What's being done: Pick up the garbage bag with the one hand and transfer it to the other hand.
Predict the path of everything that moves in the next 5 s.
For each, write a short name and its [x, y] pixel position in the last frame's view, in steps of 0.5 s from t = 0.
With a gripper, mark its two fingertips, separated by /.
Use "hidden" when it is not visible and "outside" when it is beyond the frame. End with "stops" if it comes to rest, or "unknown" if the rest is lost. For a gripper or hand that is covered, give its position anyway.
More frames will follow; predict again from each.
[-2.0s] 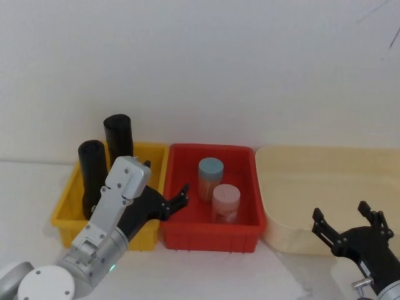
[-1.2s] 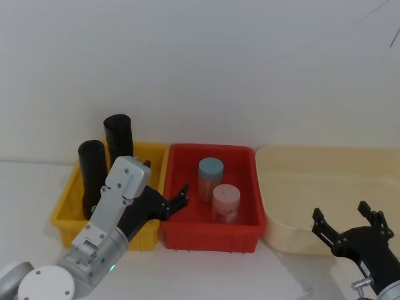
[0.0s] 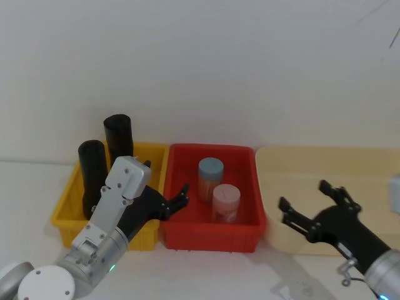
pink-lidded toothpick jar: [226, 204] [226, 204] [226, 204] [226, 204] [225, 204] [223, 203] [228, 193] [254, 172] [297, 211] [301, 213] [301, 213]
robot's right gripper: [279, 201]/[318, 183] [238, 197]/[273, 175] [216, 198]/[248, 174] [205, 202]/[236, 177] [203, 204]/[232, 179] [207, 200]/[227, 183] [210, 192]/[230, 175] [242, 136]/[265, 122] [290, 121]/[315, 109] [308, 135]/[333, 123] [308, 142]/[345, 125]

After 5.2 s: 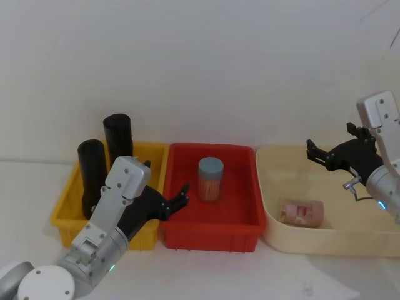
black garbage bag roll: [95, 180] [95, 180] [95, 180] [95, 180] [95, 180] [95, 180] [96, 178] [99, 172] [102, 167] [144, 130] [186, 93]
robot's left gripper: [152, 159]/[189, 183] [152, 159]/[189, 183] [149, 159]/[187, 183] [119, 166]/[159, 186] [82, 167]/[125, 184] [69, 158]/[111, 175] [74, 148]/[109, 163] [82, 148]/[102, 157] [97, 136]/[113, 143] [131, 81]/[146, 88] [181, 60]/[194, 68]

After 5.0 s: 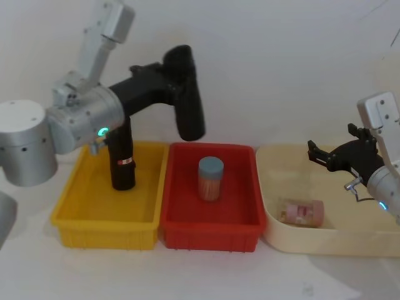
black garbage bag roll: [186, 93] [214, 112] [225, 119] [227, 121] [227, 122] [227, 122] [229, 120] [231, 118] [234, 116] [244, 119] [259, 121]
robot's left gripper: [181, 60]/[194, 68] [214, 81]/[226, 88] [225, 87]/[236, 95] [228, 89]/[239, 96] [228, 90]/[240, 97] [229, 90]/[240, 97] [229, 90]/[240, 97] [229, 90]/[240, 97] [229, 90]/[240, 97] [226, 88]/[244, 99] [220, 84]/[250, 103]
robot's right gripper: [310, 144]/[347, 127] [309, 143]/[346, 126] [297, 136]/[333, 117] [273, 138]/[305, 117] [234, 160]/[260, 136] [213, 157]/[238, 135] [212, 140]/[240, 121] [212, 134]/[237, 117] [216, 130]/[233, 119] [221, 129]/[238, 118] [240, 128]/[258, 119]

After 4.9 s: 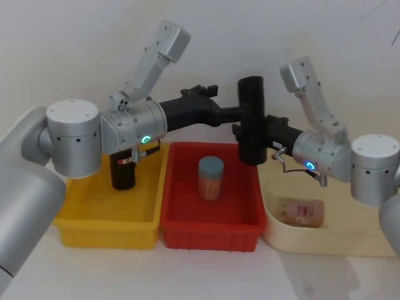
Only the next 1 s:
black garbage bag roll: [252, 121] [287, 130] [321, 153]
robot's right gripper: [233, 128]/[251, 118] [273, 125]/[292, 117] [308, 134]/[336, 123]

